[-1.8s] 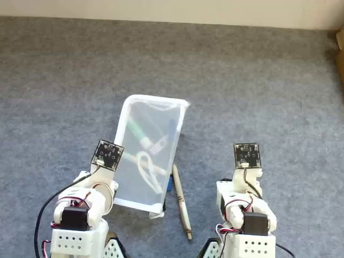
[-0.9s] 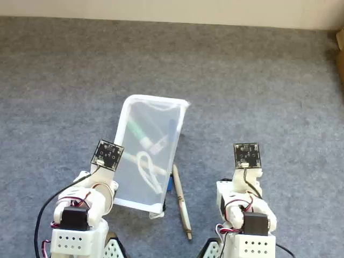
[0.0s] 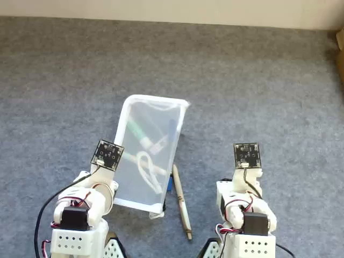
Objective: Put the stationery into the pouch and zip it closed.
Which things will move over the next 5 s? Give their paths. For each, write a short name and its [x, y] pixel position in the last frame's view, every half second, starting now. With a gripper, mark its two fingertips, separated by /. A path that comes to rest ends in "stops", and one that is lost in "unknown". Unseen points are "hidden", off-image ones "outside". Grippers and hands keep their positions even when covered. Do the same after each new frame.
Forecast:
translucent mesh zipper pouch: [147, 153] [146, 152] [146, 152] [146, 152] [144, 152] [134, 152] [124, 152] [121, 152] [119, 153] [116, 153] [114, 152]
left gripper: [101, 185]/[106, 187] [99, 181]/[105, 182] [79, 176]/[84, 176] [73, 175]/[79, 175] stops
right gripper: [226, 180]/[231, 180] [226, 180]/[231, 180] [232, 170]/[238, 170] [215, 167]/[221, 166] [192, 167]/[200, 164] [171, 168]/[182, 162] [149, 169]/[164, 161] [147, 179]/[163, 171] [145, 189]/[163, 180] [144, 193]/[161, 185] [146, 188]/[159, 182]

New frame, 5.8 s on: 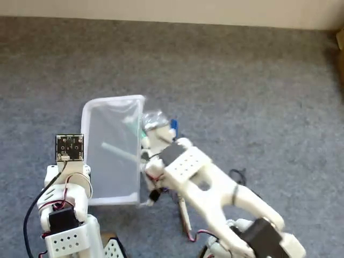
translucent mesh zipper pouch: [111, 151] [114, 143] [118, 141] [121, 143] [120, 146] [119, 150] [121, 151] [120, 150] [119, 135] [128, 108] [143, 78]
right gripper: [148, 180]/[155, 177] [189, 140]/[195, 141] [208, 127]/[214, 129] [209, 130]/[215, 134] [197, 134]/[209, 143] [190, 137]/[204, 150] [192, 139]/[200, 146] [186, 122]/[192, 125] [173, 80]/[180, 81] [163, 40]/[170, 41] [155, 10]/[162, 10]

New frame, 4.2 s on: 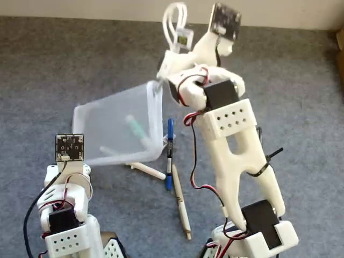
translucent mesh zipper pouch: [119, 126] [134, 96] [153, 70] [174, 60] [150, 80] [135, 106] [124, 111] [129, 102] [140, 101] [153, 103] [157, 107]
pastel blue and white pen: [133, 163] [136, 159] [139, 156] stops
left gripper: [73, 175]/[78, 175] [73, 175]/[78, 175] [73, 175]/[78, 175] [73, 175]/[78, 175] [73, 175]/[78, 175] [73, 175]/[78, 175] [69, 172]/[80, 171] [60, 161]/[84, 157] [70, 133]/[98, 128] [86, 117]/[112, 113] [93, 116]/[119, 115]
right gripper: [168, 59]/[175, 60] [160, 28]/[167, 29] [154, 3]/[160, 3] [151, 1]/[158, 1] [133, 25]/[140, 22] [115, 61]/[121, 58] [111, 68]/[118, 65] [127, 61]/[134, 58] [146, 56]/[153, 54] [168, 53]/[175, 52] [174, 57]/[181, 56]

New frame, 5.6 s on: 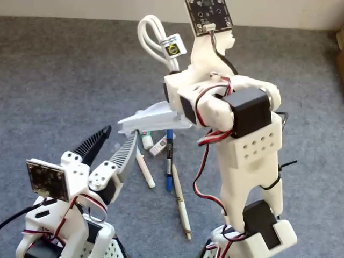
translucent mesh zipper pouch: [159, 117] [161, 100] [164, 74] [156, 93] [148, 112] [146, 114] [143, 117] [143, 119] [150, 128] [155, 124] [156, 123]
left gripper: [110, 126]/[137, 130] [115, 132]/[142, 137] [109, 132]/[136, 136] [93, 130]/[120, 129] [86, 128]/[113, 125] [96, 128]/[123, 127] [106, 127]/[132, 128] [110, 128]/[134, 129] [116, 130]/[125, 129] [117, 129]/[122, 128] [116, 130]/[122, 130]
right gripper: [173, 74]/[180, 72] [169, 18]/[176, 17] [168, 2]/[176, 2] [154, 41]/[161, 39] [143, 72]/[150, 69] [139, 77]/[146, 74] [136, 83]/[143, 80] [130, 91]/[137, 87] [137, 95]/[143, 91] [156, 99]/[163, 96] [183, 122]/[190, 119]

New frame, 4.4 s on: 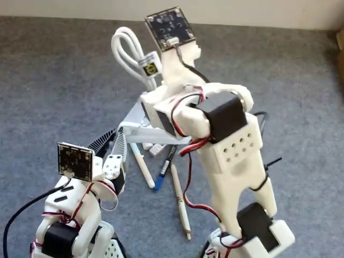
translucent mesh zipper pouch: [155, 124] [155, 123] [160, 120] [159, 119] [165, 123] [164, 125] [163, 128] [156, 130] [140, 120] [126, 109] [123, 110]
left gripper: [117, 128]/[122, 127] [116, 130]/[121, 130] [118, 131]/[123, 130] [118, 130]/[123, 130] [116, 131]/[137, 134] [127, 135]/[139, 140] [128, 135]/[134, 139] [114, 133]/[119, 136] [95, 121]/[100, 126] [80, 108]/[86, 113] [77, 106]/[83, 108]
right gripper: [150, 94]/[157, 91] [178, 123]/[185, 119] [203, 121]/[210, 119] [214, 117]/[221, 115] [213, 125]/[220, 123] [201, 133]/[209, 130] [197, 137]/[204, 133] [196, 138]/[212, 132] [197, 131]/[220, 124] [196, 124]/[218, 118] [190, 128]/[211, 122]

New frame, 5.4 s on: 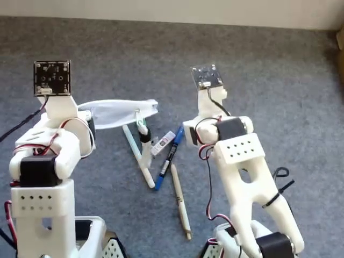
translucent mesh zipper pouch: [117, 113] [115, 113] [113, 112] [110, 111] [106, 109] stops
left gripper: [77, 111]/[83, 112] [75, 112]/[81, 113] [73, 113]/[79, 113] [70, 114]/[76, 114] [65, 115]/[71, 114] [62, 115]/[68, 114] stops
right gripper: [187, 129]/[207, 125] [185, 128]/[205, 125] [183, 127]/[203, 125] [180, 128]/[199, 127] [175, 132]/[194, 132] [171, 135]/[189, 135] [169, 136]/[186, 138] [168, 136]/[184, 138] [173, 135]/[188, 137] [179, 134]/[190, 136] [182, 133]/[189, 135]

